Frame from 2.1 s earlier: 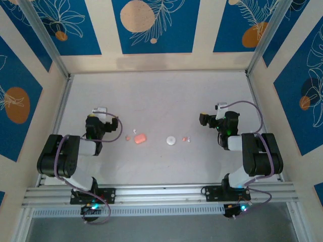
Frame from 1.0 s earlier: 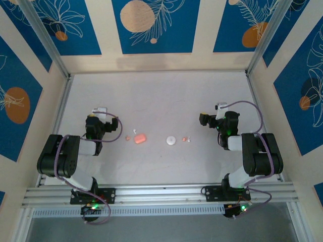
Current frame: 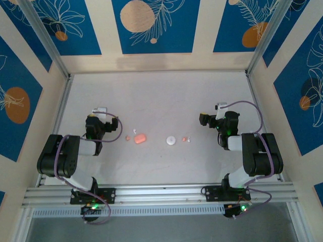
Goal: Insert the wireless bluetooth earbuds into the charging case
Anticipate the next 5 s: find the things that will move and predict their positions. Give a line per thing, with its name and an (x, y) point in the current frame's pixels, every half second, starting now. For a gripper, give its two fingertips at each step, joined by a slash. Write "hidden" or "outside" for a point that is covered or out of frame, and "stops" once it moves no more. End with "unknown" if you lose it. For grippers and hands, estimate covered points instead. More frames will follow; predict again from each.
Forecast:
white round charging case: (171, 141) (171, 141) (171, 141) hidden (171, 141) (171, 141) (171, 141) (169, 132) (166, 122) (162, 122) (161, 121)
robot's left gripper: (97, 115)/(114, 116) (96, 100)/(111, 101) (108, 116)/(120, 115) (109, 121)/(121, 120) (109, 121)/(121, 120) (109, 120)/(121, 119) (109, 121)/(121, 119) (116, 121)/(125, 121) (143, 121)/(149, 127) (155, 121)/(160, 128) (158, 120)/(164, 129)
robot's right gripper: (203, 113)/(218, 112) (202, 101)/(219, 100) (181, 127)/(194, 125) (172, 143)/(181, 137) (170, 144)/(179, 136) (168, 143)/(176, 137) (169, 145)/(175, 139) (169, 140)/(176, 136) (164, 123)/(170, 123) (159, 124)/(164, 124) (158, 125)/(163, 125)

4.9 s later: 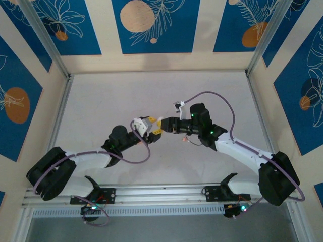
white round charging case: (160, 122) (161, 121) (161, 122) (160, 124) (161, 128) (161, 129) (161, 130) (163, 133) (159, 134) stops
robot's left gripper: (157, 120)/(163, 128) (160, 122)/(163, 126) (158, 123)/(160, 125) (158, 125)/(158, 127) (159, 129)/(159, 131) (159, 130)/(159, 132) (158, 126)/(158, 135) (157, 131)/(158, 141) (157, 134)/(158, 142) (158, 135)/(158, 139) (158, 134)/(158, 137)
robot's right gripper: (158, 124)/(163, 123) (158, 123)/(163, 123) (162, 124)/(169, 120) (168, 136)/(170, 124) (165, 135)/(164, 124) (164, 131)/(163, 125) (165, 130)/(164, 127) (166, 134)/(166, 131) (162, 135)/(162, 133) (161, 136)/(160, 134) (161, 134)/(160, 125)

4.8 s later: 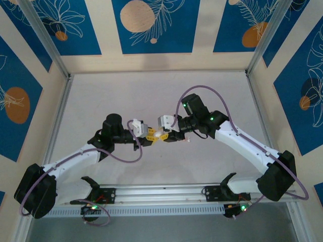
white round charging case: (158, 134) (159, 133) (150, 128) (141, 123) (124, 121) (109, 120) (109, 121) (109, 121) (113, 121) (119, 122) (126, 123)
white earbud: hidden hidden hidden hidden hidden (135, 132) (134, 132) (135, 133) (142, 135) (154, 139) (166, 142)
robot's left gripper: (158, 135)/(158, 138) (158, 134)/(158, 137) (156, 136)/(157, 139) (142, 126)/(143, 128) (118, 121)/(120, 122) (109, 123)/(111, 123) (108, 123)/(111, 124) (108, 124)/(111, 124) (110, 124)/(112, 125) (116, 125)/(119, 126) (126, 125)/(128, 126)
robot's right gripper: (161, 137)/(159, 129) (164, 123)/(165, 114) (175, 117)/(179, 111) (175, 122)/(180, 121) (154, 121)/(160, 120) (130, 123)/(136, 121) (131, 130)/(136, 128) (132, 132)/(137, 130) (134, 131)/(138, 130) (154, 132)/(158, 131) (163, 140)/(169, 139)

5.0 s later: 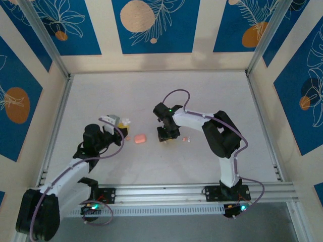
white round charging case: (126, 123) (127, 122) (127, 122) (133, 124) (143, 128) (153, 132) (157, 130) (160, 127) (162, 124) stops
robot's left gripper: (126, 125)/(127, 126) (127, 124)/(128, 125) (127, 124)/(128, 125) (127, 124)/(128, 125) (137, 130)/(139, 131) (152, 135)/(153, 137) (162, 130)/(163, 132) (164, 129)/(165, 131) (163, 127)/(164, 129) stops
robot's right gripper: (163, 140)/(169, 139) (162, 139)/(169, 138) (162, 138)/(167, 138) (163, 138)/(167, 138) (167, 137)/(170, 136) (171, 129)/(174, 129) (169, 123)/(171, 122) (165, 120)/(167, 119) (164, 120)/(166, 120) (164, 122)/(167, 121) (161, 122)/(167, 121)

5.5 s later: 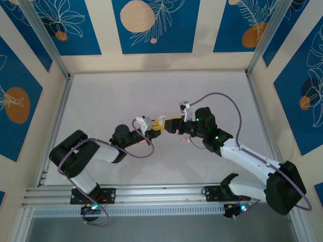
robot's right gripper: (163, 121)/(170, 119) (168, 119)/(173, 119) (167, 125)/(171, 126) (166, 124)/(168, 124) (164, 124)/(167, 124) (164, 123)/(166, 124) (165, 123)/(170, 124) (165, 126)/(168, 127) (163, 125)/(167, 125) stops

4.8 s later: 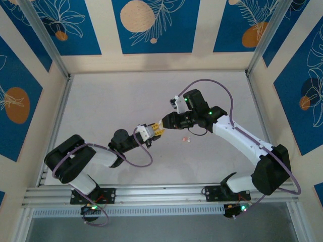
robot's left gripper: (162, 127)/(164, 129) (162, 127)/(164, 129) (162, 127)/(163, 129) (158, 129)/(160, 131) (158, 129)/(159, 132) stops
robot's right gripper: (161, 125)/(165, 125) (161, 126)/(164, 125) (162, 125)/(165, 124) (182, 129)/(187, 129) (186, 135)/(192, 135) (182, 133)/(187, 133) (184, 136)/(189, 135) (186, 141)/(193, 141) (190, 140)/(196, 137) (192, 141)/(195, 133) (193, 142)/(194, 136)

